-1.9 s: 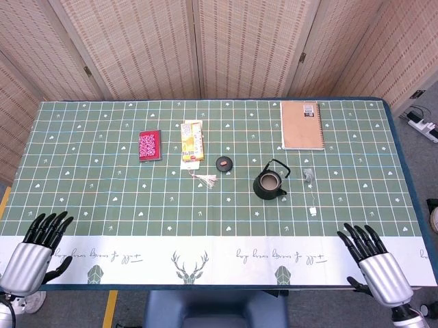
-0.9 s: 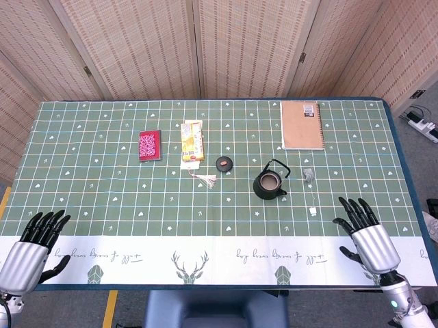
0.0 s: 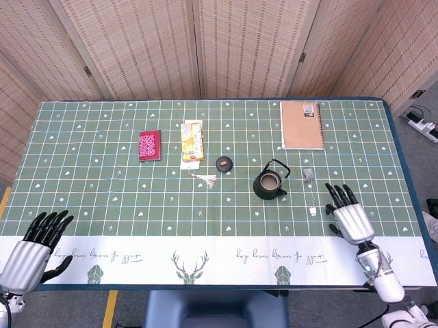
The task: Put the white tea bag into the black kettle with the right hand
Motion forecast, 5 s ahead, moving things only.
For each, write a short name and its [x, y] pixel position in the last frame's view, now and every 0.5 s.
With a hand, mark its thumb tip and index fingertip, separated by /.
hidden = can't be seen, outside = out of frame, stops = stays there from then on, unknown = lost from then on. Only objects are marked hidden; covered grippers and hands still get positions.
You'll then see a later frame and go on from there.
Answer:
white tea bag: [309, 176] [309, 176] [309, 176] [309, 176] [309, 176] [309, 176] [309, 176] [309, 175] [308, 175] [307, 176] [300, 211]
right robot hand: [329, 225]/[326, 213] [318, 215]/[314, 208] [321, 216]/[315, 204] [316, 216]/[311, 205] [314, 215]/[309, 206] [314, 215]/[310, 207] [315, 215]/[312, 207] [316, 214]/[314, 209] [316, 214]/[315, 210] [315, 209]/[314, 204] [309, 199]/[308, 193]

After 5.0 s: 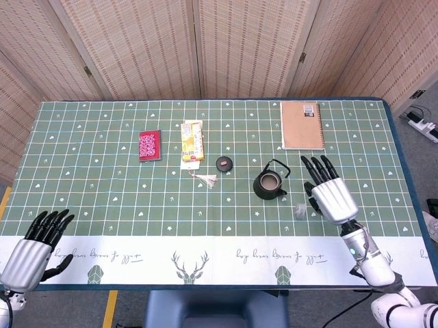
white tea bag: [300, 211] [287, 203] [282, 193] [279, 194] [272, 192] [272, 180] [270, 182] [268, 181] [268, 184] hidden [268, 184]
left robot hand: [73, 255]/[74, 215] [69, 254]/[70, 214] [65, 253]/[65, 212] [62, 251]/[61, 210] [62, 250]/[60, 208] [62, 249]/[60, 208] [60, 248]/[58, 207] [58, 246]/[56, 205] [60, 247]/[57, 206] [62, 249]/[60, 208] [63, 249]/[61, 208]
right robot hand: [309, 199]/[308, 193] [298, 192]/[296, 186] [289, 185]/[287, 178] [283, 180]/[280, 172] [279, 177]/[276, 170] [277, 176]/[274, 169] [274, 171]/[271, 163] [269, 171]/[267, 164] [264, 184]/[261, 177] [264, 198]/[260, 192] [266, 206]/[259, 196]

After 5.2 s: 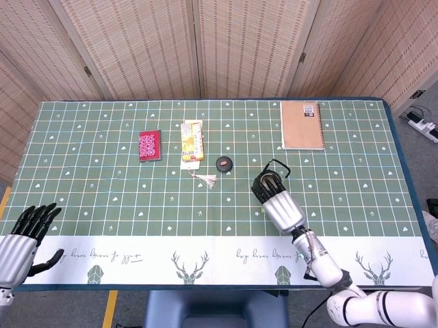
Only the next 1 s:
left robot hand: [63, 249]/[61, 208] [66, 251]/[66, 211] [70, 252]/[71, 213]
right robot hand: [266, 208]/[259, 197] [314, 234]/[304, 197] [366, 253]/[365, 215]

